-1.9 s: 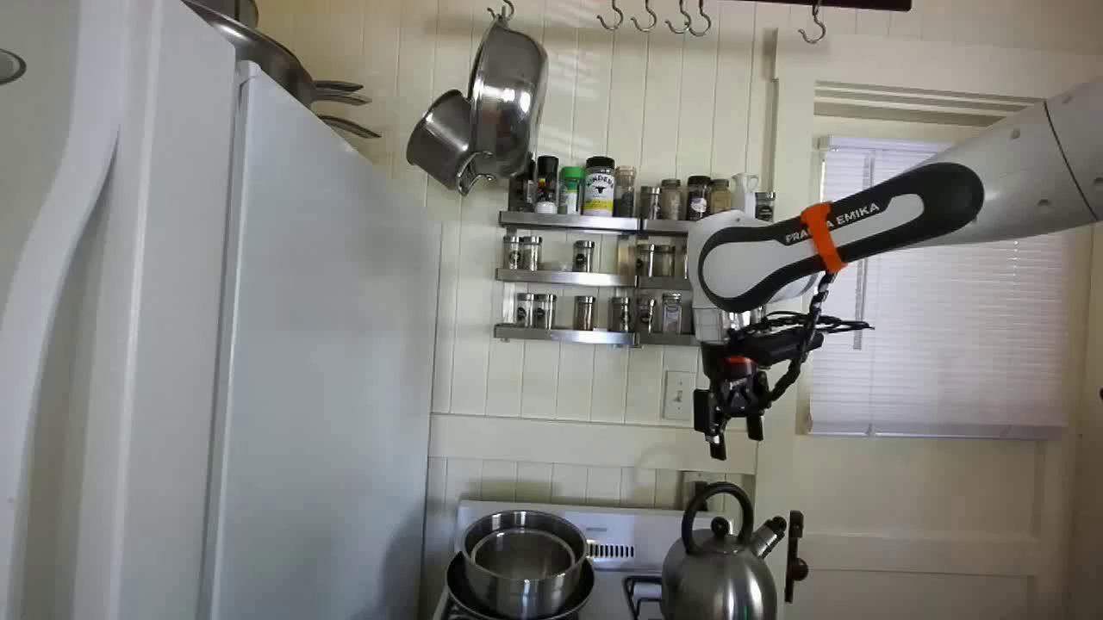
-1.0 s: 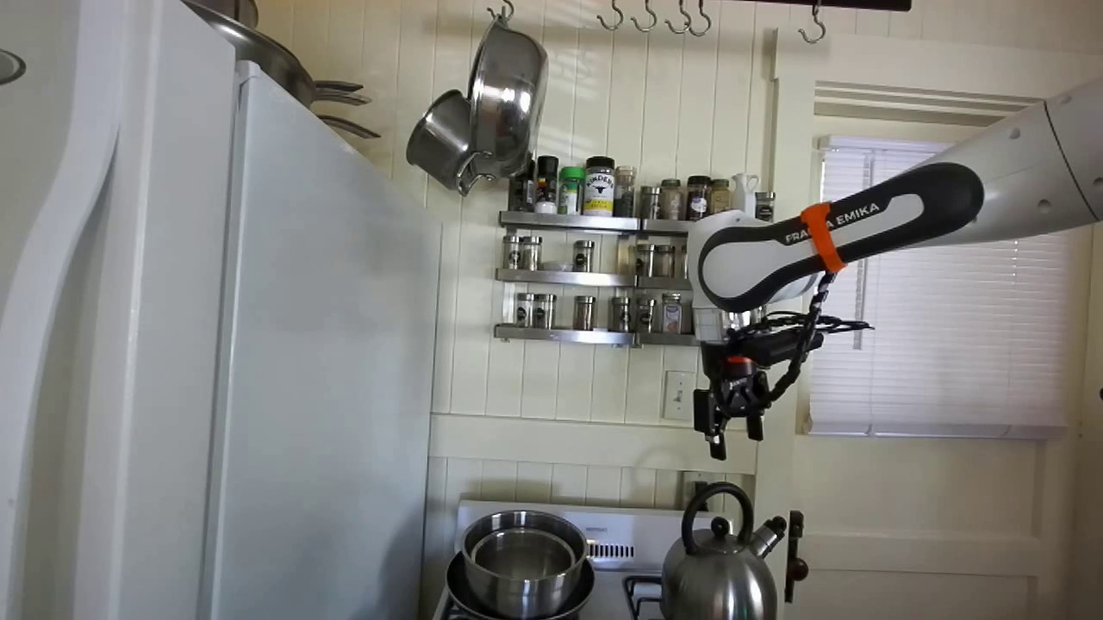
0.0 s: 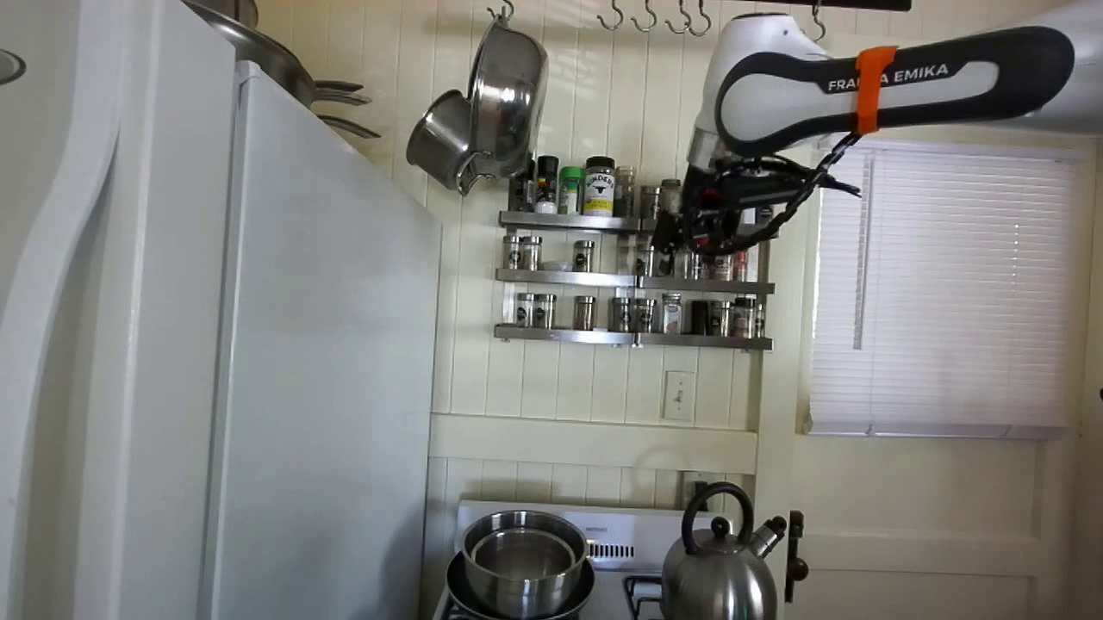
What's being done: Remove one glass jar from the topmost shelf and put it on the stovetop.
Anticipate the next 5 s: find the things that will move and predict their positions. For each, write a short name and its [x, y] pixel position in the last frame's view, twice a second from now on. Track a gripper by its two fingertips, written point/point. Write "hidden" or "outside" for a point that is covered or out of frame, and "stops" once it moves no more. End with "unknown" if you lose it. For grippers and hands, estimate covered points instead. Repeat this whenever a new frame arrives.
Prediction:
gripper: [706, 263]/[667, 273] [696, 192]/[657, 201] [694, 190]/[656, 200] [682, 183]/[645, 195] [675, 179]/[637, 188] [675, 179]/[636, 186] [670, 192]/[630, 191] [668, 188]/[629, 184] [671, 191]/[632, 188] [669, 195]/[635, 193] [661, 196]/[641, 195]

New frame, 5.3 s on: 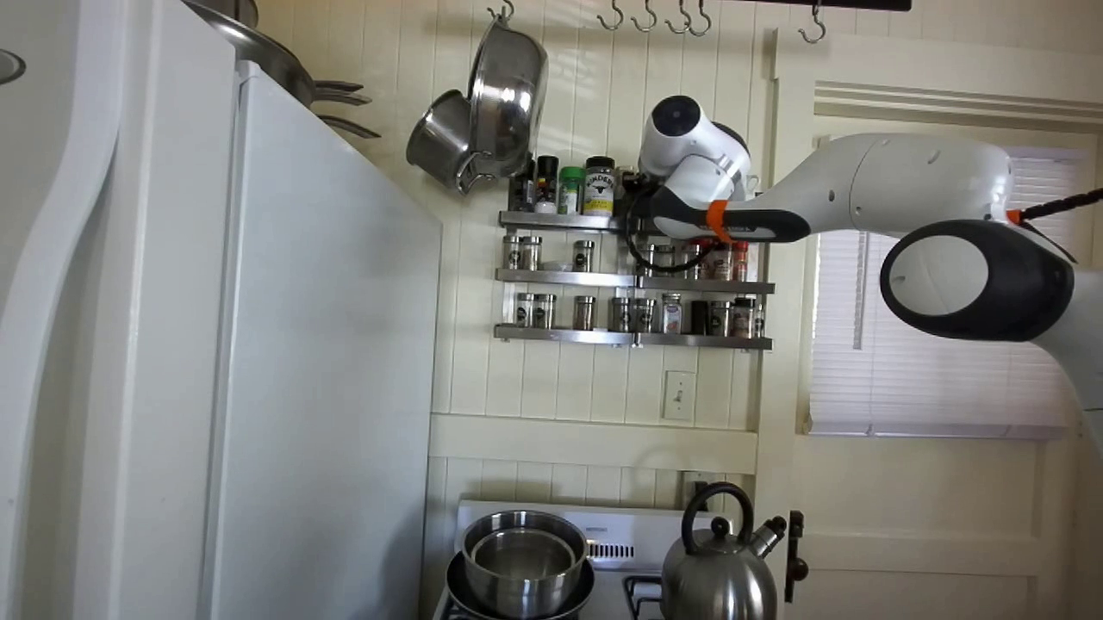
glass spice jar: hidden hidden hidden [639, 177] [636, 172] [637, 189] [631, 248] [642, 302] [650, 328] [650, 338] [643, 393]
gripper: [661, 196]/[641, 195] [662, 194]/[641, 193] [663, 173]/[642, 172] [669, 161]/[647, 161] [651, 157]/[629, 154] [647, 183]/[624, 180] [639, 231]/[614, 231] [665, 283]/[638, 286] [681, 311]/[654, 315] [676, 311]/[649, 314] [648, 370]/[623, 366]

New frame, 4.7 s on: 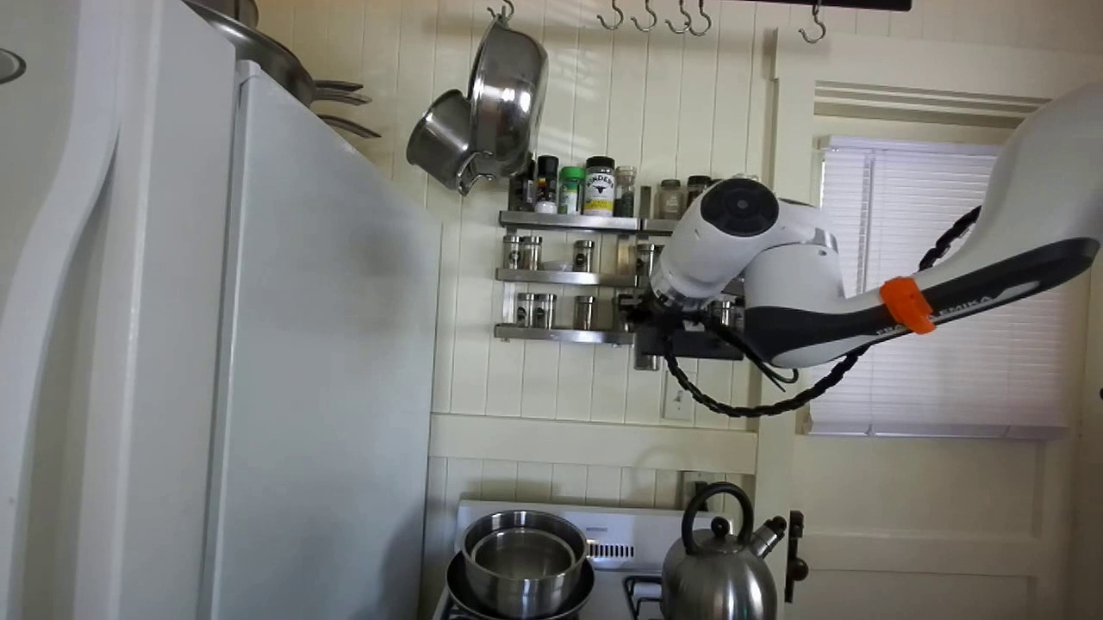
glass spice jar: [648, 344] [638, 436] [642, 478] [649, 508] [653, 535] [641, 541] [636, 551] [639, 565] [638, 576] [637, 586] [634, 596]
gripper: [659, 327]/[633, 325] [645, 416]/[620, 412] [657, 490]/[631, 489] [658, 493]/[632, 493] [660, 507]/[635, 510] [647, 514]/[621, 514] [651, 522]/[625, 519] [654, 540]/[627, 537] [654, 545]/[627, 541] [651, 561]/[624, 558] [644, 568]/[618, 568]

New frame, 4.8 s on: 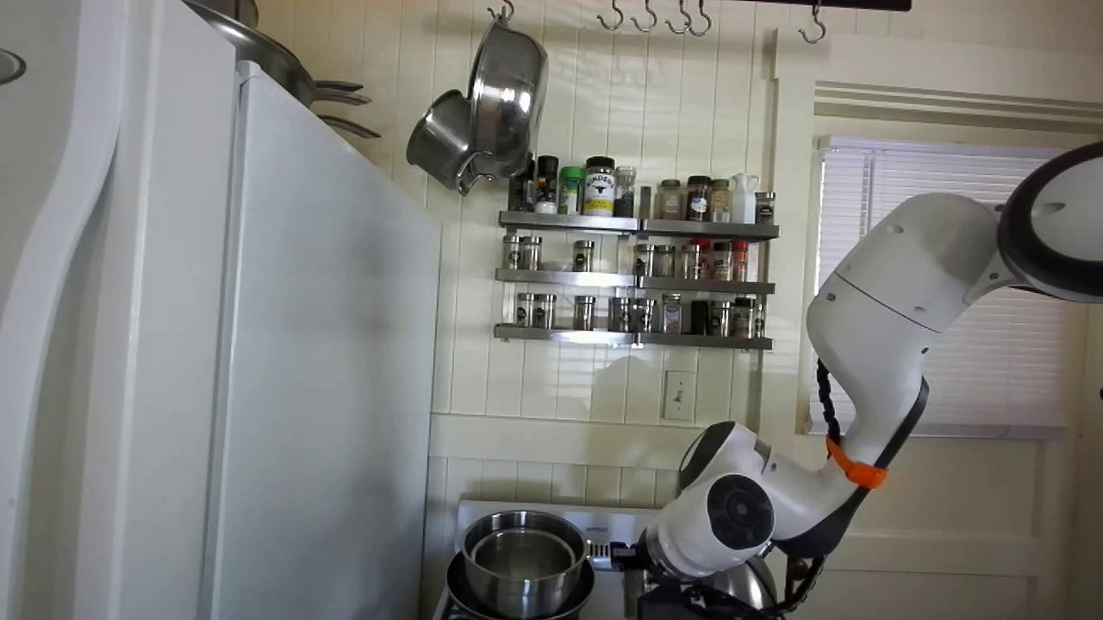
glass spice jar: [636, 592] [630, 600] [624, 608] [620, 608] [618, 608] [615, 608] [618, 596] [621, 588] [622, 587] [622, 598] [622, 604]
gripper: [647, 565]/[620, 564] [638, 572]/[612, 573] [632, 585]/[607, 588] [629, 584]/[604, 587] [627, 584]/[602, 586] [623, 585]/[597, 587] [626, 571]/[601, 572] [629, 556]/[604, 556] [631, 559]/[606, 559] [633, 570]/[608, 571] [632, 576]/[607, 576]

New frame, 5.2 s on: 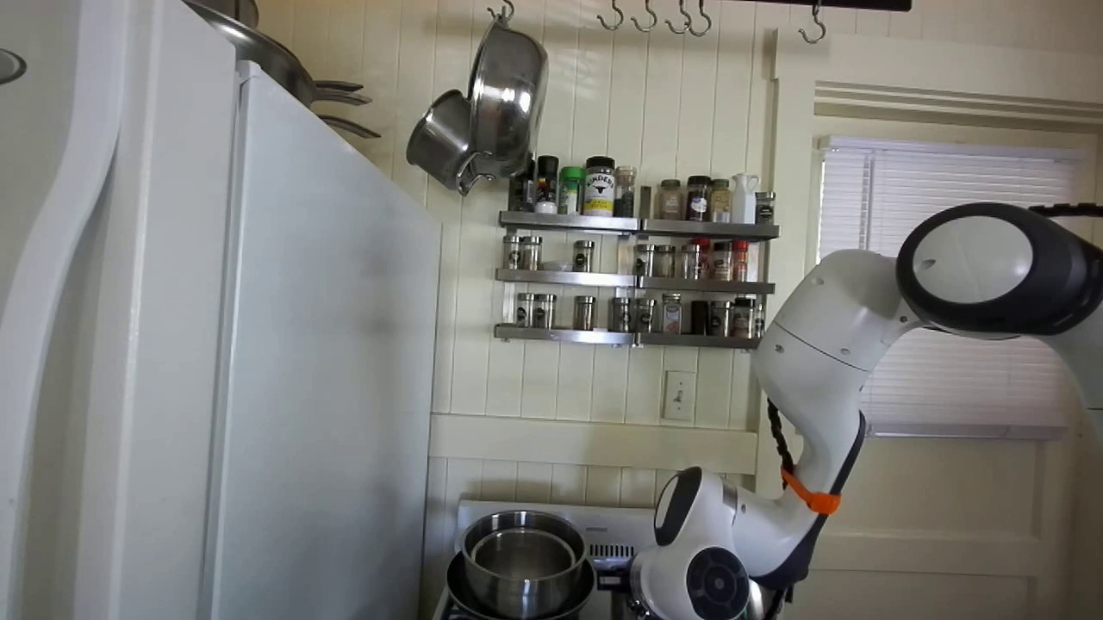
glass spice jar: [622, 606] [622, 608] [622, 608] [622, 608] [620, 611] [619, 613] [617, 610] [615, 607] [610, 595] [600, 558] hidden
gripper: [631, 578]/[607, 579] [631, 583]/[606, 583] [631, 584]/[606, 583] [630, 582]/[605, 583] [625, 578]/[601, 581] [625, 577]/[596, 581] [640, 579]/[594, 584] [635, 584]/[588, 586] [624, 583]/[575, 577] [634, 562]/[583, 545] [658, 611]/[601, 584]

